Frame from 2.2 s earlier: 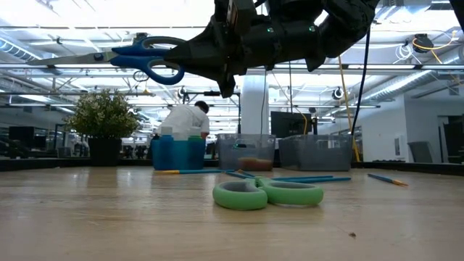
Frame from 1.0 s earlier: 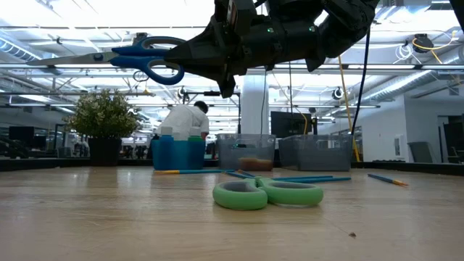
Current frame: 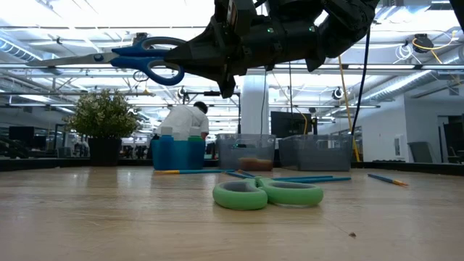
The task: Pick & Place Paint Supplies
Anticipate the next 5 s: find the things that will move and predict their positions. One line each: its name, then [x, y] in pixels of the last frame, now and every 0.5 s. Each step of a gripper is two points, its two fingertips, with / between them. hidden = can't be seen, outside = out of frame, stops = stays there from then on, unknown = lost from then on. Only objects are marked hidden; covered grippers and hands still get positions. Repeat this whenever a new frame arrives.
blue-handled scissors: [122, 58] [122, 58] [148, 56] [226, 78] [248, 116] [248, 135] [250, 139] [247, 148] stops
robot's right gripper: [171, 61]/[171, 63] [171, 61]/[171, 63] [192, 55]/[192, 56] [250, 70]/[250, 70] [259, 111]/[259, 110] [262, 133]/[262, 131] [258, 128]/[258, 120] [251, 85]/[254, 81] [255, 43]/[251, 52] [323, 112]/[312, 116] [425, 173]/[398, 172]

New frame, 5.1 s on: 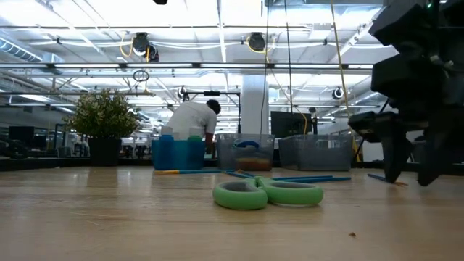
blue paintbrush with orange tip: [388, 180] [388, 180] [382, 172] [373, 171] [361, 177] [354, 180] [359, 180] [369, 180] [363, 156] [337, 89] [324, 91]
robot's right gripper: [418, 176]/[392, 175] [415, 193]/[405, 192] [393, 185]/[393, 185] [338, 115]/[338, 115] [312, 52]/[312, 52] [327, 146]/[313, 147] [330, 190]/[321, 188] [332, 197]/[332, 197] [307, 144]/[307, 144] [285, 37]/[285, 37] [274, 46]/[274, 46]

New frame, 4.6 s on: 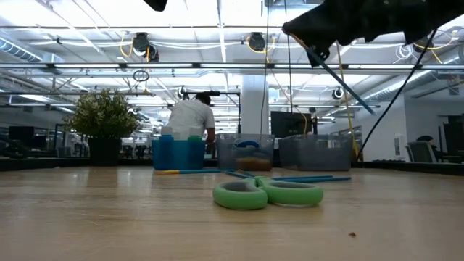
green-handled scissors: [265, 191] [265, 191] [265, 191] [265, 191] [265, 191] [265, 191] [265, 191] [265, 191] [264, 191] [236, 190] [154, 188]
blue paintbrush with orange tip: [331, 73] [323, 95] [315, 117] [311, 141] [311, 145] hidden hidden hidden hidden hidden hidden
robot's left gripper: outside outside outside outside outside outside outside outside [254, 142]/[244, 141] [197, 210]/[187, 211] [118, 185]/[96, 178]
robot's right gripper: [283, 29]/[283, 29] [276, 55]/[276, 55] [292, 95]/[292, 95] [290, 123]/[290, 123] [289, 125]/[291, 125] [278, 110]/[282, 113] [257, 78]/[258, 84] [299, 84]/[288, 93] [286, 70]/[278, 77] [281, 55]/[274, 65] [282, 59]/[275, 68]

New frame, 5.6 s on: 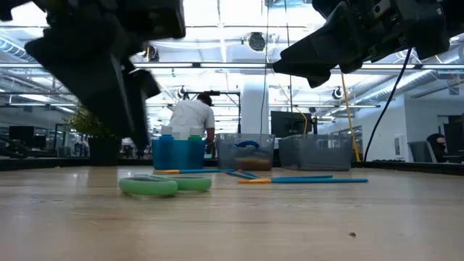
green-handled scissors: [163, 183] [117, 183] [71, 183] [35, 183] [39, 182] [42, 182] [42, 182] [41, 182] [40, 181] [43, 181] [52, 180]
robot's left gripper: [146, 145]/[130, 135] [153, 182]/[126, 176] outside outside outside/[4, 182] outside outside outside/[18, 178] outside outside outside

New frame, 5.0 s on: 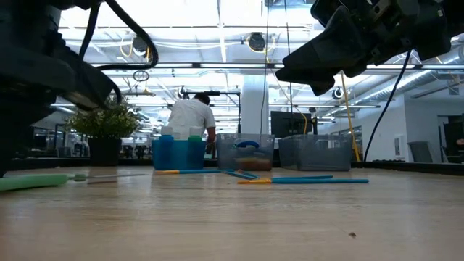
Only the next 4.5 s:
green-handled scissors: [52, 180] [76, 133] [181, 41] [205, 46] [222, 54] [229, 52] [231, 47] [233, 49] [235, 57] [236, 57]
robot's left gripper: outside [41, 137]/[44, 136] [173, 53]/[179, 51] [208, 49]/[214, 50] [214, 61]/[219, 62] [228, 76]/[233, 78] [222, 59]/[228, 61] [226, 62]/[232, 64] [229, 67]/[242, 70] [222, 37]/[233, 29]
robot's right gripper: [285, 66]/[279, 77] [285, 65]/[279, 76] [266, 76]/[268, 82] [248, 45]/[253, 57] [233, 44]/[238, 56] [229, 47]/[231, 60] [228, 48]/[231, 57] [228, 46]/[230, 52] [229, 53]/[230, 54] [232, 50]/[232, 52]

